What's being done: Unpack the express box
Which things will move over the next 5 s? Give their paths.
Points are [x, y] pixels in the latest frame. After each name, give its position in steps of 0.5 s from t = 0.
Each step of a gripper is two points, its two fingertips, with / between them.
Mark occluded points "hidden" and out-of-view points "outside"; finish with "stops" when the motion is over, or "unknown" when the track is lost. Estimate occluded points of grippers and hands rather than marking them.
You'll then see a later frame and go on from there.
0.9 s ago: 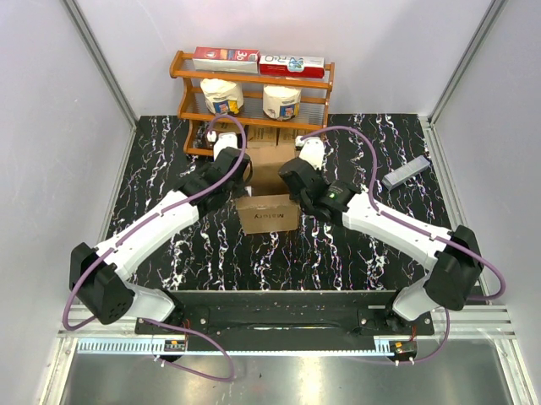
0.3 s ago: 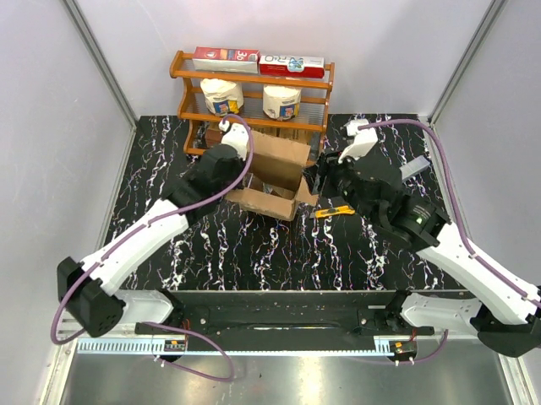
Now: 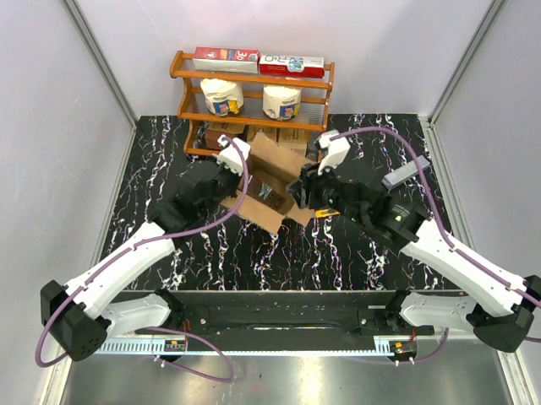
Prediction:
brown cardboard box: [268, 186] [270, 198] [272, 201] [272, 201] [271, 203] [269, 204] [267, 205] [266, 206] [263, 200] [245, 191] [222, 189]
red toothpaste carton: [265, 193] [269, 204] hidden [271, 209] [270, 211] [269, 213] [267, 214] [267, 212] [273, 200] [286, 181] [296, 177]
robot's left gripper: [238, 165]/[239, 166] [243, 168]/[244, 168] [250, 169]/[250, 169] [248, 173]/[248, 174] [246, 177]/[247, 177] [248, 179]/[248, 180] [246, 178]/[246, 179] [246, 178]/[247, 179] [243, 175]/[244, 176] [202, 172]/[203, 172] [178, 182]/[182, 182]
robot's right gripper: [288, 187]/[301, 182] [268, 211]/[280, 203] [267, 222]/[286, 211] [269, 214]/[290, 207] [268, 216]/[291, 205] [271, 224]/[291, 211] [267, 224]/[286, 210] [271, 223]/[283, 214] [278, 205]/[291, 196] [303, 175]/[318, 166] [312, 172]/[329, 168]

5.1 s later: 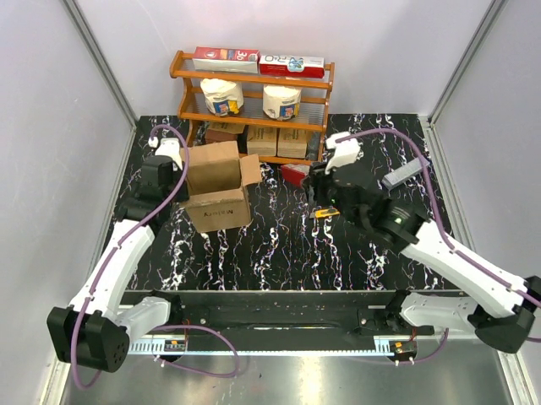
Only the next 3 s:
red toothpaste carton: [299, 176] [289, 194] [289, 205] stops
robot's left gripper: [175, 185]/[184, 185] [160, 182]/[192, 179] [146, 168]/[181, 164] [154, 160]/[188, 158] [145, 172]/[179, 165] [150, 194]/[183, 188] [150, 195]/[182, 190]
robot's right gripper: [303, 181]/[319, 177] [288, 193]/[302, 190] [287, 214]/[303, 209] [287, 231]/[314, 223] [325, 183]/[358, 186] [360, 175]/[395, 185] [373, 178]/[408, 190]

